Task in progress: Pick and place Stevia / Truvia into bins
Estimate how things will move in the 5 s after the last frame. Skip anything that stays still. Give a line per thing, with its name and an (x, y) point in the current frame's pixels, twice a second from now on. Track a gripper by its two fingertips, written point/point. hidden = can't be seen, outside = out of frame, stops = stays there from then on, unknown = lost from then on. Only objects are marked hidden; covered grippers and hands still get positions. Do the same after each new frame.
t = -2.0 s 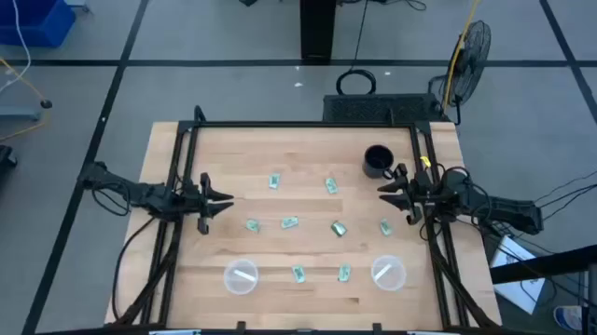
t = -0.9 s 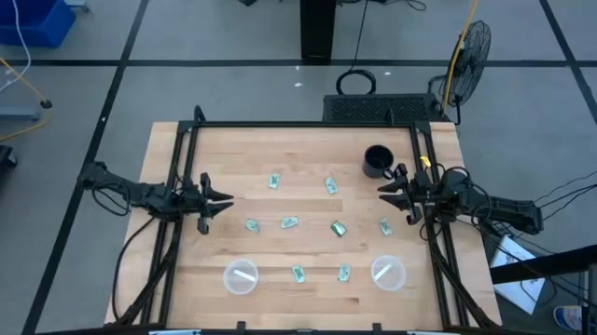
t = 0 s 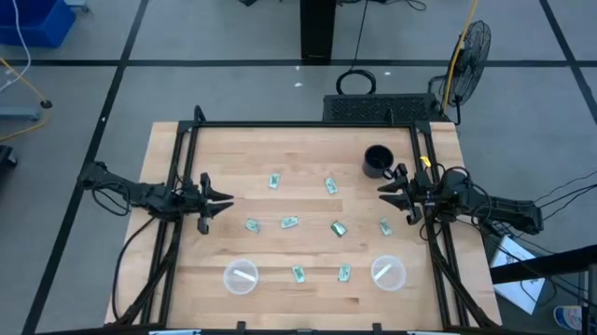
robot's left gripper: (234, 198)/(234, 204) (234, 198)/(233, 204) (233, 198)/(234, 204) (233, 198)/(233, 203) (231, 194)/(231, 200) (228, 189)/(228, 195) (216, 167)/(217, 173) (208, 156)/(211, 161) stops
robot's right gripper: (377, 198)/(376, 192) (377, 198)/(376, 192) (377, 198)/(376, 192) (379, 196)/(378, 190) (379, 195)/(377, 190) (366, 204)/(365, 199) (379, 228)/(381, 223) (382, 223)/(384, 218) (385, 221)/(385, 220) (377, 236)/(377, 236) (384, 264)/(384, 264)

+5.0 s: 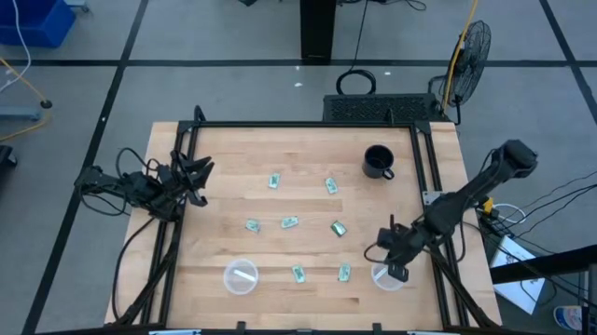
robot's left gripper: (211, 158)/(214, 163) (211, 158)/(214, 163) (211, 158)/(214, 163) (221, 166)/(224, 171) (246, 183)/(249, 188) (264, 171)/(267, 176) (272, 171)/(274, 176) (275, 173)/(278, 177) (274, 173)/(277, 177) (274, 172)/(274, 172) (273, 171)/(274, 172)
robot's right gripper: (384, 264)/(384, 264) (382, 273)/(382, 273) (382, 273)/(382, 271) (382, 274)/(382, 272) (366, 221)/(366, 219) (360, 202)/(361, 198) (358, 196)/(362, 188) stops

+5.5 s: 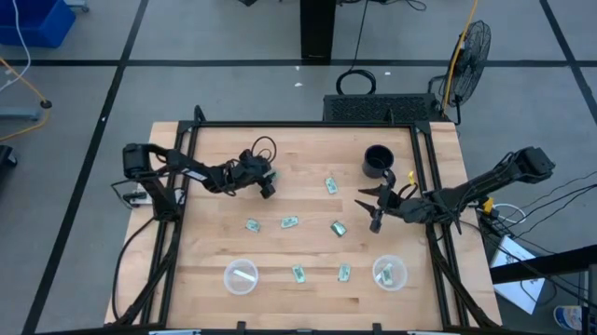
green sweetener packet: (272, 175) (271, 173) (271, 173) (271, 174) (272, 174) (271, 172) (268, 173) (245, 244) (239, 267) (239, 269) hidden
robot's left gripper: (270, 165)/(276, 173) (270, 167)/(271, 168) (271, 169)/(271, 169) (270, 167)/(270, 167) (271, 168)/(275, 175) (270, 168)/(272, 171) (270, 176)/(270, 177) (246, 246)/(245, 247) (242, 268)/(242, 270) (244, 268)/(243, 271) (246, 272)/(245, 278)
robot's right gripper: (355, 199)/(358, 191) (355, 199)/(358, 191) (355, 199)/(358, 191) (355, 199)/(358, 191) (355, 199)/(358, 191) (354, 199)/(357, 190) (354, 199)/(357, 190) (354, 199)/(357, 190) (354, 197)/(357, 188) (353, 186)/(358, 177) (348, 192)/(350, 183)

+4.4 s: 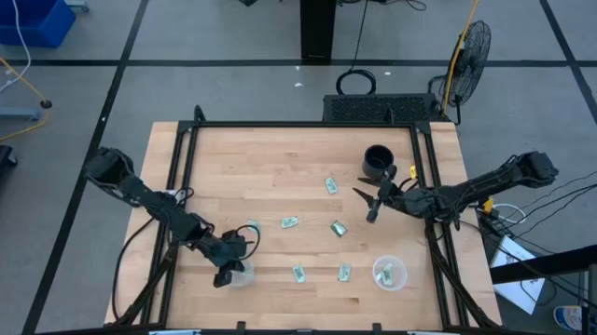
green sweetener packet: (331, 185) (331, 185) (331, 185) (331, 185) (331, 185) (333, 187) (334, 188) (334, 187) (334, 184) (335, 183) (354, 234)
robot's left gripper: (244, 269)/(243, 271) (245, 271)/(245, 276) (249, 264)/(248, 269) (258, 209)/(259, 215) stops
robot's right gripper: (353, 187)/(357, 178) (348, 193)/(351, 183) (337, 196)/(338, 187) (325, 201)/(327, 192) (328, 191)/(331, 184) (330, 189)/(330, 189) (327, 196)/(327, 196) (332, 190)/(336, 183) (334, 190)/(337, 183) (335, 186)/(335, 186) (341, 219)/(341, 219)

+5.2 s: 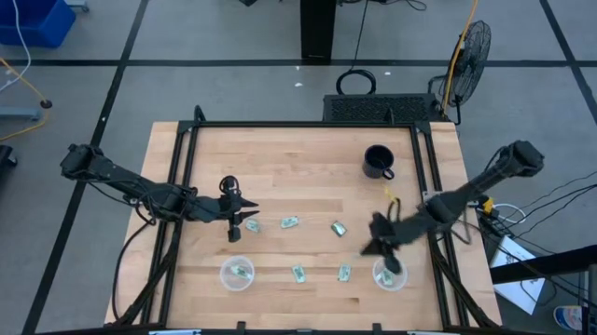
green sweetener packet: (361, 254) hidden hidden hidden hidden (385, 271) stops
green sweetener packet: (253, 225) (253, 225) (253, 225) (253, 225) (253, 225) (254, 226) (251, 231) (249, 235) (246, 240) hidden hidden
robot's left gripper: (259, 205)/(259, 211) (259, 205)/(260, 211) (259, 205)/(260, 211) (254, 206)/(255, 211) (255, 216)/(256, 221) (255, 214)/(256, 224) (256, 215)/(256, 225) (257, 217)/(257, 218) (251, 239)/(251, 240) (234, 272)/(234, 272) (242, 266)/(242, 268)
robot's right gripper: (361, 254)/(361, 254) (387, 270)/(387, 270) (388, 267)/(388, 266) (383, 268)/(385, 264) (370, 273)/(370, 268) (347, 234)/(347, 229) (340, 216)/(341, 211) (339, 212)/(340, 207) (339, 212)/(341, 207) (339, 209)/(340, 204) (336, 203)/(337, 198)

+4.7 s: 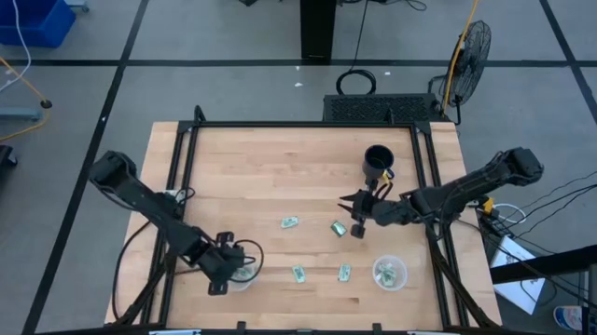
dark green sweetener packet: (339, 228) (339, 228) (339, 228) (339, 228) (338, 226) (338, 225) hidden hidden hidden hidden (387, 274)
robot's left gripper: (237, 269)/(236, 271) (243, 265)/(242, 270) (250, 262)/(249, 269) (264, 228)/(264, 235) (268, 213)/(268, 220) (268, 211)/(268, 218) (269, 210)/(269, 218) (271, 204)/(272, 211) (271, 203)/(272, 210) (275, 201)/(276, 208) (283, 211)/(283, 217)
robot's right gripper: (338, 203)/(340, 198) (336, 199)/(337, 194) (328, 214)/(328, 208) (335, 228)/(337, 219) (337, 226)/(339, 218) (337, 222)/(338, 221) (371, 237)/(371, 237) (393, 272)/(393, 272) (390, 274)/(391, 271) (386, 279)/(388, 275) (367, 236)/(368, 232)

